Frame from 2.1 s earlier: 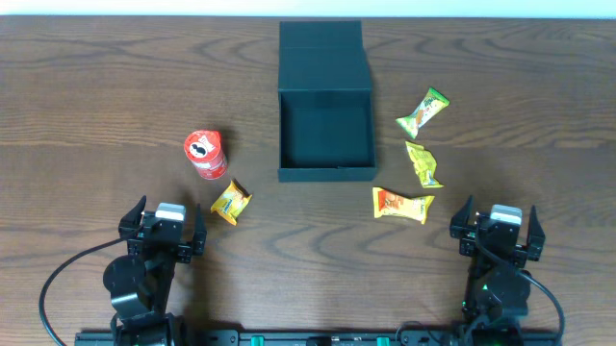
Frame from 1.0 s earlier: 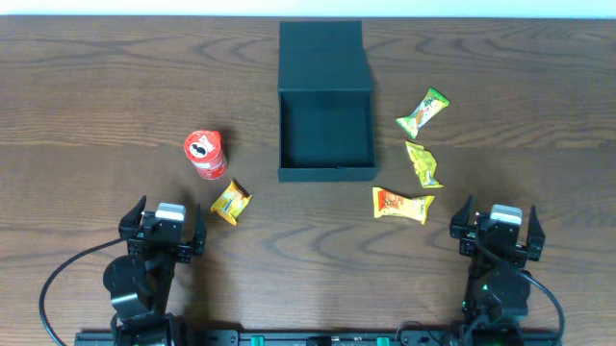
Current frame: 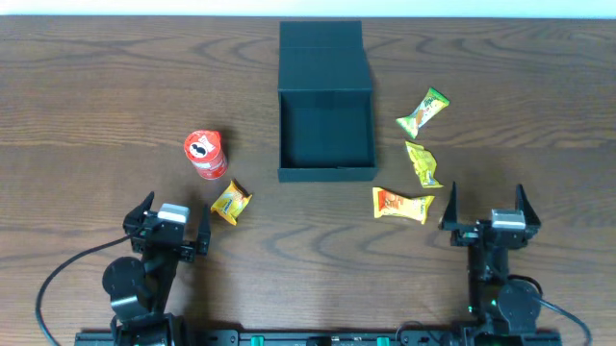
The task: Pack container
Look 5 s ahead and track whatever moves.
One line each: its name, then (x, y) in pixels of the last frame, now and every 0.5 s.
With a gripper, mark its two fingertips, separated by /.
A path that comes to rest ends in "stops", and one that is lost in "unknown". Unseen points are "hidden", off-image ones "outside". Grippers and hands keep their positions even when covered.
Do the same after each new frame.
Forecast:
left gripper: (153, 191)/(206, 204) (174, 181)/(224, 200) (185, 138)/(232, 157) (196, 95)/(240, 115) (190, 91)/(235, 106) (157, 144)/(210, 148) (140, 197)/(196, 197) (132, 251)/(190, 251) (162, 218)/(215, 218) (171, 200)/(223, 203) (177, 189)/(228, 192)
right gripper: (454, 182)/(520, 184) (448, 183)/(518, 171) (435, 160)/(500, 153) (423, 137)/(482, 134) (416, 124)/(472, 124) (418, 126)/(474, 126) (431, 137)/(488, 137) (452, 155)/(510, 155) (461, 162)/(519, 162) (464, 160)/(522, 160) (466, 159)/(524, 159)

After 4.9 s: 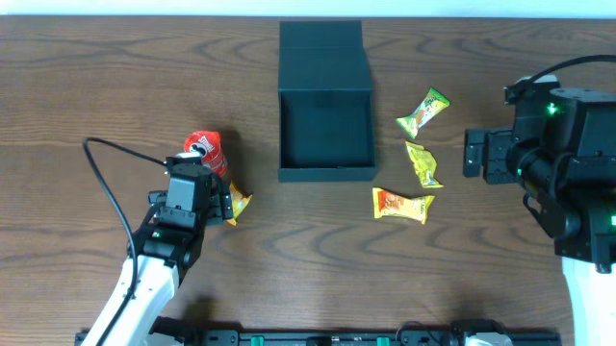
red Pringles can: (206, 155) (206, 155) (206, 155) (206, 155) (209, 156) (217, 163) (228, 167) (244, 156) (284, 141) (309, 141) (306, 131)
left gripper: (175, 192)/(226, 195) (185, 175)/(233, 179) (184, 169)/(232, 172) (179, 167)/(226, 168) (193, 169)/(225, 171) (201, 178)/(233, 182) (210, 183)/(243, 189) (225, 172)/(260, 178) (263, 157)/(298, 166) (290, 148)/(324, 154) (287, 138)/(323, 140)

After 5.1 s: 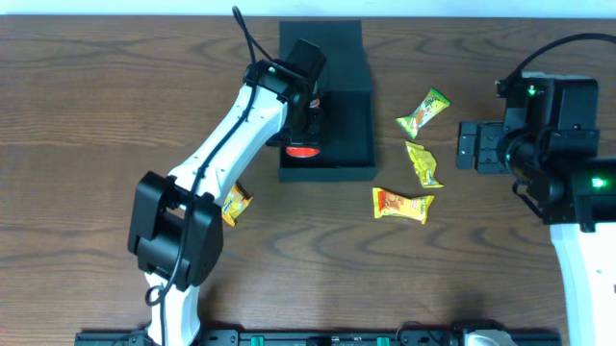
red Pringles can: (304, 129) (303, 136) (302, 141) (303, 142) (304, 144) stops
left gripper: (286, 136)/(321, 137) (286, 142)/(321, 143) (285, 146)/(320, 147) (286, 147)/(320, 148) (286, 148)/(320, 149) stops

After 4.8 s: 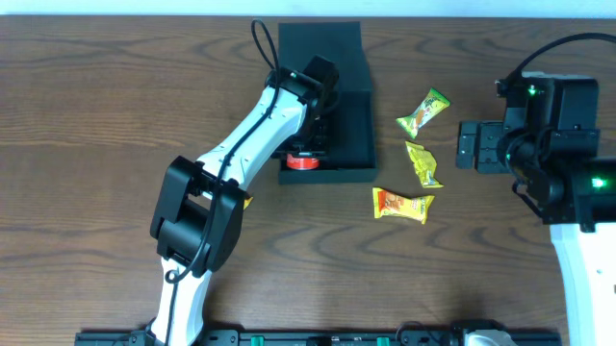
red Pringles can: (304, 147) (305, 148) (306, 149) (306, 149) (306, 149) (305, 161) stops
left gripper: (286, 149)/(323, 150) (289, 146)/(327, 149) (296, 136)/(327, 142) (299, 130)/(322, 134) (302, 123)/(318, 126) (303, 132)/(314, 134) (301, 96)/(312, 98) (268, 114)/(281, 116) (210, 140)/(235, 144) (146, 188)/(186, 194) (190, 210)/(229, 214)

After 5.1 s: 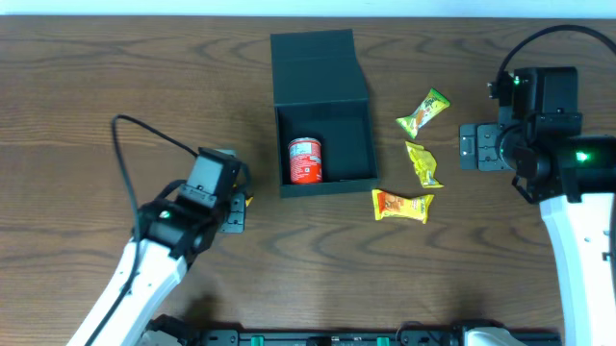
small yellow-orange snack packet: (231, 204) hidden hidden (236, 201) (243, 202) (251, 203) (251, 203) (251, 202) (252, 195) (254, 183) (264, 138)
left gripper: (204, 210)/(243, 212) (218, 196)/(250, 214) (219, 194)/(248, 214) (220, 192)/(246, 213) (229, 194)/(251, 211) (241, 195)/(259, 210) (242, 192)/(261, 207) (242, 193)/(260, 207) (245, 191)/(259, 200) (247, 178)/(260, 186) (255, 137)/(269, 145)

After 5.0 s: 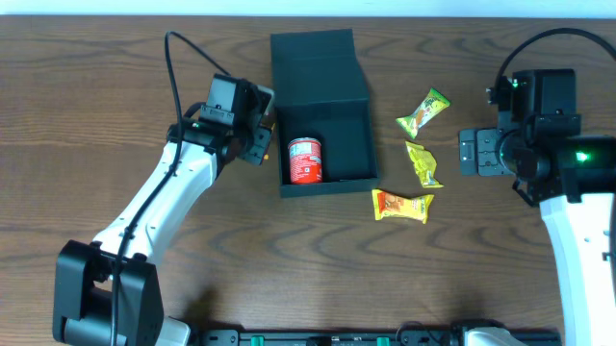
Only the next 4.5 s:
small yellow-orange snack packet: (264, 138) (279, 118) (263, 147) (246, 165) stops
left gripper: (255, 137)/(269, 145) (269, 117)/(281, 127) (264, 111)/(276, 120) (249, 117)/(264, 124) (236, 148)/(263, 134) (234, 165)/(264, 137) (236, 171)/(264, 145) (238, 171)/(261, 150) (240, 167)/(257, 152) (240, 166)/(256, 153)

